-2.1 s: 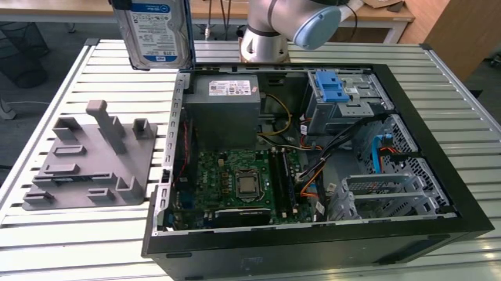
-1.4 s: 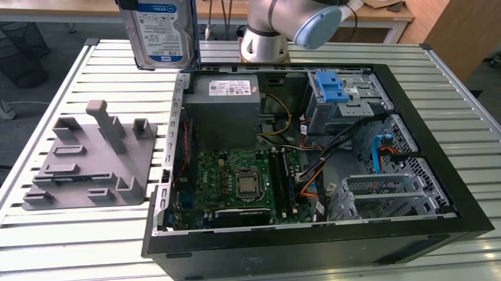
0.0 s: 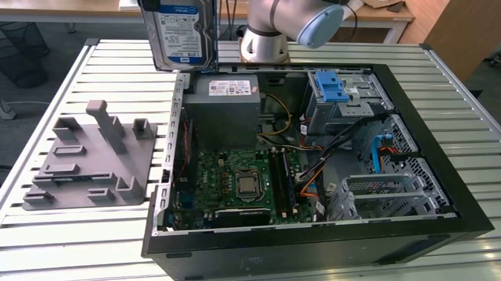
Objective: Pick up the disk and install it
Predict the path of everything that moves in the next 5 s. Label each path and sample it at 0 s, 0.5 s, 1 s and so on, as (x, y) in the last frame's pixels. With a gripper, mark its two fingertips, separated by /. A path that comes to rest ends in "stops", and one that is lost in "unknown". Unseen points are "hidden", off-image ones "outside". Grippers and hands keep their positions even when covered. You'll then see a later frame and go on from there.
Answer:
hard disk in blue caddy: (180, 28) (180, 31) (187, 32) (198, 33) (199, 32) (200, 32) (200, 32) (200, 32) (200, 32) (206, 32) (208, 35)
gripper: (156, 3)/(153, 12) (156, 6)/(152, 15) (162, 7)/(159, 16) (174, 8)/(171, 17) (175, 7)/(173, 16) (175, 7)/(172, 16) (175, 7)/(172, 16) (175, 7)/(172, 16) (175, 7)/(172, 16) (183, 8)/(181, 17) (184, 9)/(182, 19)

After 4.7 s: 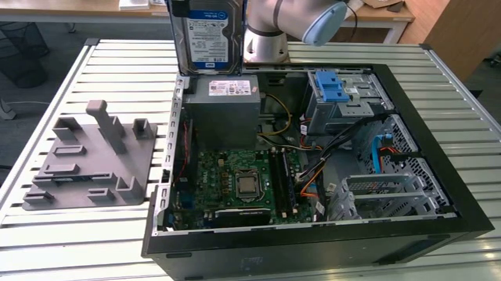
hard disk in blue caddy: (208, 32) (208, 37) (210, 41) (216, 43) (223, 46) (230, 48) (240, 48) (243, 48) (245, 52) (247, 55) (251, 55)
gripper: (184, 8)/(182, 17) (183, 11)/(181, 21) (182, 17)/(180, 27) (184, 22)/(181, 32) (194, 23)/(192, 33) (207, 24)/(206, 34) (217, 24)/(216, 34) (219, 24)/(218, 35) (220, 30)/(219, 40) (224, 33)/(223, 44) (229, 34)/(229, 45)

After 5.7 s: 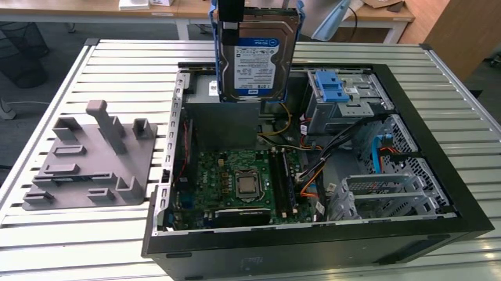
hard disk in blue caddy: (255, 55) (256, 58) (256, 60) (258, 69) (260, 70) (266, 70) (268, 72) (269, 75) (272, 77) (276, 79) (280, 80)
gripper: (230, 34)/(230, 45) (230, 34)/(230, 45) (230, 37)/(230, 48) (231, 47)/(231, 59) (235, 47)/(235, 59) (240, 47)/(241, 60) (241, 49)/(241, 61) (241, 52)/(242, 65) (244, 54)/(244, 67) (249, 56)/(250, 69) (256, 57)/(258, 70)

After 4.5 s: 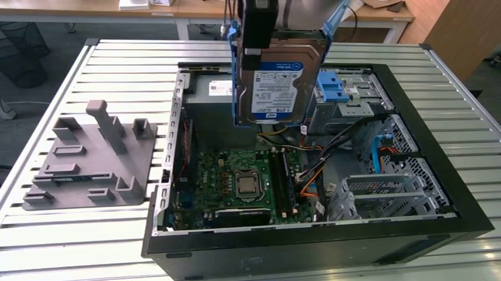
hard disk in blue caddy: (276, 79) (280, 80) (284, 81) (288, 83) (292, 84) (294, 87) (296, 89) (297, 92) (299, 96) (301, 99) (305, 102)
gripper: (249, 56)/(250, 69) (256, 57)/(258, 70) (261, 58)/(262, 71) (262, 58)/(264, 72) (264, 61)/(266, 74) (266, 63)/(268, 77) (267, 65)/(269, 80) (268, 69)/(271, 83) (270, 72)/(272, 87) (271, 75)/(274, 90) (274, 78)/(277, 94)

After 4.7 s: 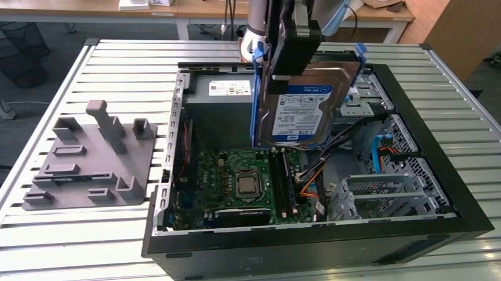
hard disk in blue caddy: (302, 101) (307, 103) (310, 104) (312, 107) (314, 112) (318, 117) (324, 120) (331, 123) (336, 123) (342, 124) (347, 125)
gripper: (272, 77)/(275, 92) (276, 80)/(279, 95) (279, 81)/(282, 97) (280, 82)/(283, 99) (282, 88)/(285, 105) (286, 93)/(289, 110) (291, 96)/(295, 114) (299, 98)/(303, 116) (306, 100)/(311, 118) (313, 101)/(319, 119) (316, 101)/(322, 119)

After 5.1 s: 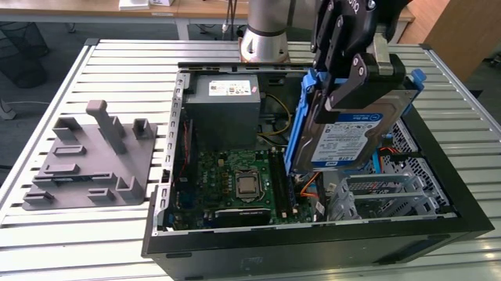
hard disk in blue caddy: (348, 125) (351, 128) (355, 130) (361, 131) (363, 132) (367, 133) (373, 135) (380, 136) (386, 138) (392, 140) (395, 140)
gripper: (317, 101)/(322, 119) (318, 103)/(324, 122) (322, 106)/(328, 124) (328, 107)/(335, 126) (331, 108)/(338, 126) (333, 108)/(340, 127) (344, 109)/(351, 128) (349, 112)/(357, 131) (355, 114)/(363, 133) (361, 116)/(369, 135) (362, 116)/(370, 135)

